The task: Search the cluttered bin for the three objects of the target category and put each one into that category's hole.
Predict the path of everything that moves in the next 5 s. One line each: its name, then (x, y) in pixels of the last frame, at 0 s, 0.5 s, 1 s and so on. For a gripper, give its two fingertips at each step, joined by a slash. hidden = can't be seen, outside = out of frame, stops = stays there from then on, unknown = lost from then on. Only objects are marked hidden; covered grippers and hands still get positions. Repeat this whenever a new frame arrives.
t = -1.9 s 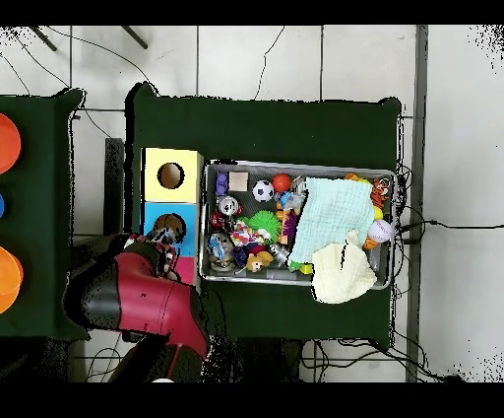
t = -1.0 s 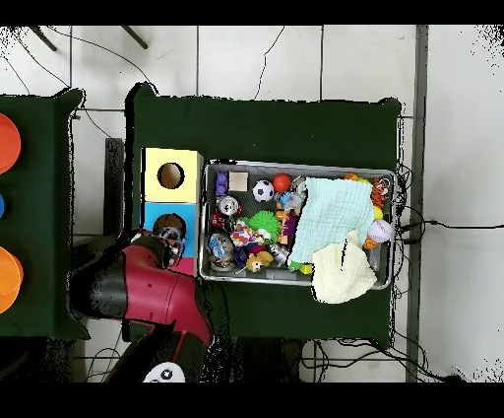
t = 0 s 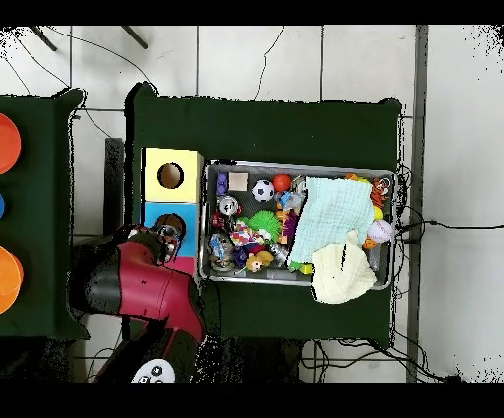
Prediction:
gripper: (166, 225)/(172, 227) (161, 223)/(176, 229) (159, 224)/(175, 229) (165, 218)/(181, 225) (207, 204)/(222, 212) (240, 201)/(255, 210) (246, 203)/(260, 210) (248, 209)/(262, 214) (253, 217)/(268, 220) (244, 224)/(259, 223) (228, 223)/(242, 217)

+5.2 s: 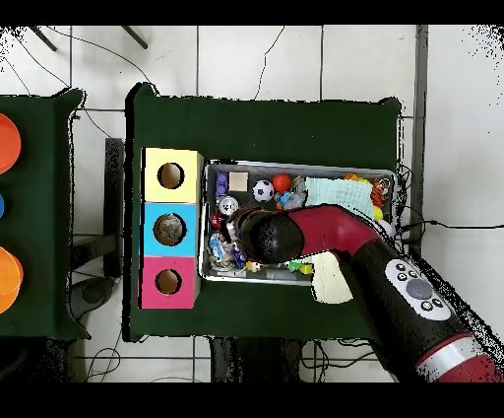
gripper: (227, 221)/(242, 215) (233, 211)/(248, 203) (248, 203)/(263, 195) (267, 200)/(282, 192) (276, 201)/(290, 195) (281, 201)/(296, 195) (287, 200)/(302, 194) stops

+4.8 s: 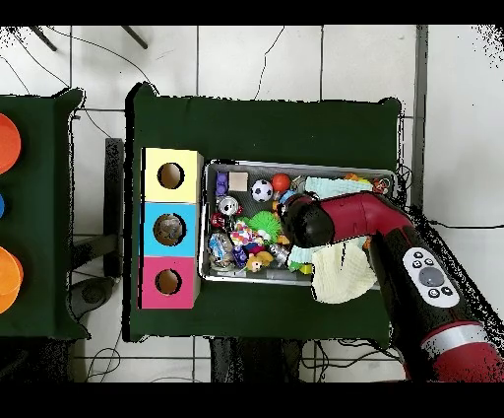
gripper: (289, 203)/(302, 197) (290, 201)/(303, 195) (289, 200)/(303, 194) (289, 197)/(302, 193) (285, 195)/(298, 191) (271, 193)/(285, 189) (265, 196)/(278, 192) (265, 196)/(278, 192) (265, 195)/(278, 191) (265, 197)/(278, 193) (262, 200)/(274, 194)

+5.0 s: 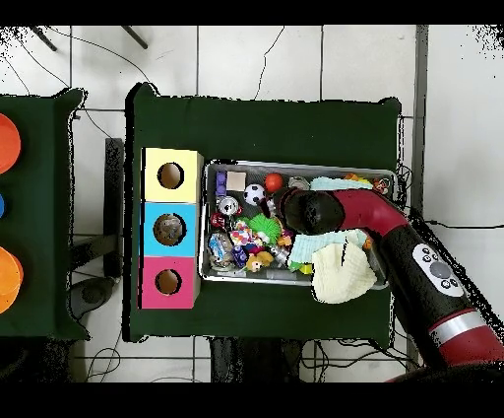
gripper: (262, 200)/(274, 194) (262, 202)/(274, 195) (261, 202)/(273, 195) (268, 203)/(279, 194) (288, 206)/(300, 198) (291, 207)/(303, 199) (296, 203)/(296, 203) (296, 203)/(296, 203) (304, 205)/(304, 205) (295, 217)/(295, 217) (245, 237)/(245, 237)

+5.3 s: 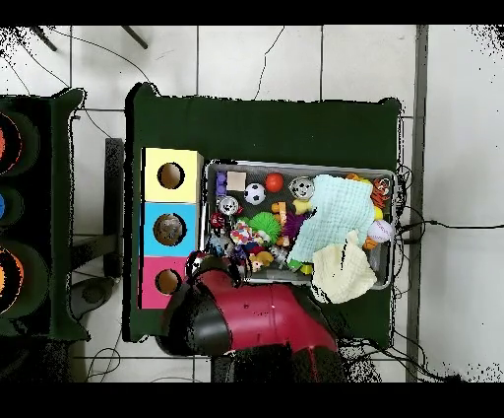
crushed plastic bottle with blue cap: (223, 248) (184, 272) (169, 282) (169, 280) (169, 275) (170, 255) (178, 229) (179, 223) (172, 221) (167, 219) (167, 218)
gripper: (221, 249)/(221, 249) (189, 275)/(189, 275) (168, 287)/(168, 287) (168, 285)/(168, 285) (168, 283)/(168, 283) (172, 259)/(172, 259) (182, 236)/(182, 236) (180, 231)/(180, 231) (170, 227)/(170, 227) (164, 224)/(164, 224) (162, 222)/(162, 222)

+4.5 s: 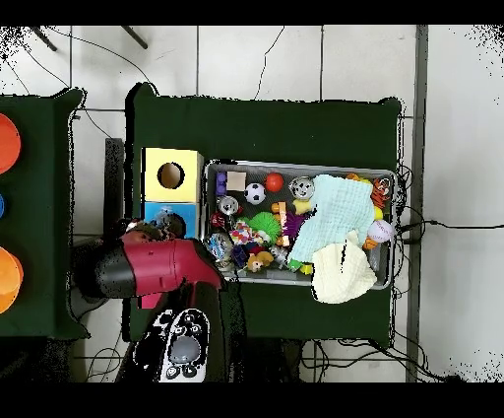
crushed plastic bottle with blue cap: (167, 218) (167, 218) (173, 216) (183, 220) (180, 223) (172, 226) (165, 230) stops
gripper: (162, 223)/(162, 223) (163, 222)/(163, 222) (174, 222)/(174, 222) (189, 226)/(189, 226) (184, 228)/(184, 228) (171, 233)/(171, 233) (164, 238)/(164, 238) stops

